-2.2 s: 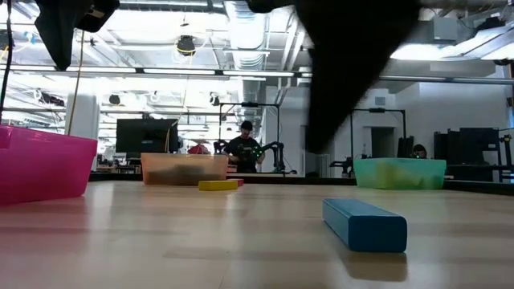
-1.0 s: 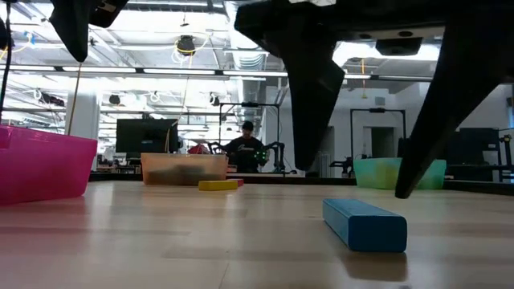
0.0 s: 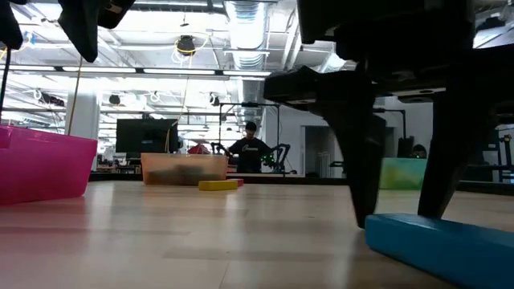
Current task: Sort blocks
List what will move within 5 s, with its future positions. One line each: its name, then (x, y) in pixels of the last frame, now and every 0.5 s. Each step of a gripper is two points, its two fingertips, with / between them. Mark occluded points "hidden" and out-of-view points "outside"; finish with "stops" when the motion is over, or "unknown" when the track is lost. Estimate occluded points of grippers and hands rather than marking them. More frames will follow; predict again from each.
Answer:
blue block: (451, 252) (442, 252) (433, 253) (420, 252) (389, 249) (371, 246) (371, 246) (371, 246) (372, 246) (374, 241) (351, 215)
robot's right gripper: (429, 240)/(366, 223) outside/(423, 211) outside (497, 234)/(434, 223) (442, 228)/(412, 213) outside/(418, 202) (393, 182)/(301, 156) (437, 181)/(299, 163) (437, 214)/(289, 181) (439, 259)/(310, 226) (395, 237)/(347, 225)

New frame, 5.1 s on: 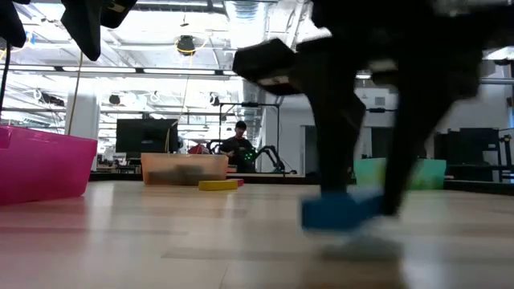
blue block: (347, 210) (350, 168) (353, 125) (357, 94) (361, 104) (283, 105) (233, 124) (209, 136) (209, 145) hidden hidden
robot's left gripper: (94, 56)/(24, 44) (94, 56)/(24, 45) (101, 57)/(36, 48) (117, 70)/(61, 66) (121, 96)/(70, 97) (106, 109)/(57, 110) (110, 105)/(61, 105) (113, 102)/(65, 100) (113, 102)/(65, 100) (118, 100)/(74, 98) (166, 96)/(157, 101)
robot's right gripper: (389, 216)/(345, 208) (372, 152)/(358, 151) (332, 108)/(328, 108) (360, 98)/(362, 98) (359, 108)/(362, 109) (277, 99)/(280, 102) (229, 124)/(234, 126) (205, 136)/(209, 140) (206, 146)/(213, 150) (205, 130)/(216, 138) (250, 88)/(259, 96)

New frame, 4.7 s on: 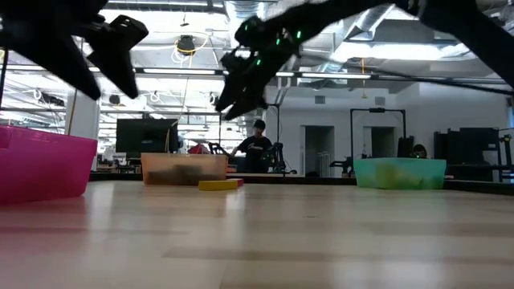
yellow block: (218, 185) (218, 185) (218, 185) (224, 185) (230, 185) (243, 186) (248, 141) (241, 103) (239, 101) (233, 108) (233, 110)
robot's left gripper: (133, 97)/(99, 99) (178, 124)/(175, 130) (191, 154)/(198, 155) (198, 174)/(207, 176) (217, 195)/(227, 201) (224, 196)/(227, 198) (226, 153)/(225, 154) (215, 108)/(210, 106) (215, 105)/(211, 104) (206, 114)/(200, 114) (207, 113)/(201, 112)
robot's right gripper: (214, 114)/(224, 123) (282, 70)/(288, 80) (333, 36)/(331, 48) outside/(350, 13) outside/(374, 2) (394, 22)/(384, 30) (336, 85)/(332, 80) (263, 75)/(264, 74) (246, 116)/(247, 117) (237, 117)/(239, 117) (238, 118)/(239, 118)

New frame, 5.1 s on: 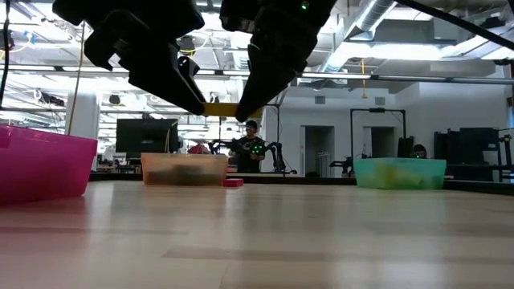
yellow block: (233, 110) (287, 127) (349, 120) (379, 120) (391, 139) (401, 157) hidden hidden hidden hidden hidden
robot's left gripper: (207, 112)/(202, 111) (205, 99)/(194, 97) (160, 116)/(139, 113) (133, 137)/(100, 130) (107, 118)/(54, 108) (105, 108)/(49, 95) (103, 108)/(47, 93) (103, 103)/(45, 85) (109, 96)/(54, 78) (112, 93)/(59, 73) (113, 92)/(60, 74)
robot's right gripper: (239, 118)/(240, 119) (293, 136)/(293, 134) (357, 123)/(359, 119) (388, 120)/(392, 117) (393, 141)/(399, 139) (398, 162)/(405, 159) (395, 162)/(408, 157) (353, 153)/(366, 151) (254, 118)/(267, 126) (238, 168)/(254, 172) (239, 170)/(254, 171)

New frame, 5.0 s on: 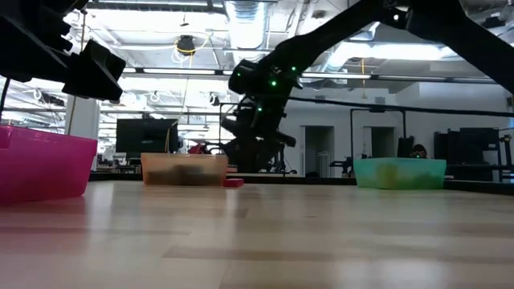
robot's left gripper: (113, 92)/(60, 74) (126, 92)/(83, 79) (184, 120)/(175, 119) (228, 142)/(229, 141) (246, 181)/(254, 188) (246, 157)/(250, 165) (226, 158)/(225, 168) (232, 174)/(230, 185) (225, 186)/(218, 193) (240, 172)/(236, 177) (241, 152)/(241, 161)
robot's right gripper: (239, 170)/(254, 171) (237, 163)/(251, 169) (279, 136)/(288, 141) (329, 115)/(330, 118) (397, 99)/(387, 93) (407, 92)/(394, 86) (407, 92)/(394, 86) (401, 92)/(390, 85) (401, 92)/(389, 85) (385, 93)/(376, 84) (382, 92)/(373, 83)

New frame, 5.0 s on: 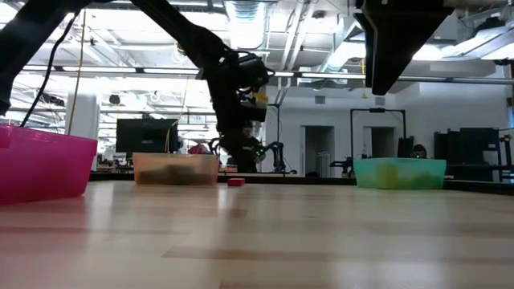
red block: (236, 182) (236, 182) (231, 184) (229, 187) (228, 188) (228, 188) (235, 188) (245, 188) (244, 188) (249, 189) (253, 189)
robot's left gripper: (241, 152)/(241, 161) (235, 172)/(234, 182) (225, 182)/(221, 190) (236, 164)/(227, 166) (219, 130)/(215, 130) (224, 147)/(231, 148) (219, 180)/(228, 187) (222, 191)/(229, 198) (220, 201)/(221, 203) (230, 198)/(232, 202) (249, 188)/(243, 185)
robot's right gripper: (382, 92)/(373, 83) (378, 92)/(370, 83) (375, 92)/(368, 83) (374, 92)/(366, 82) (370, 88)/(361, 77) (356, 85)/(349, 72) (348, 88)/(343, 76) (347, 88)/(342, 75) (349, 87)/(344, 75) (338, 109)/(335, 95) (326, 154)/(328, 138)

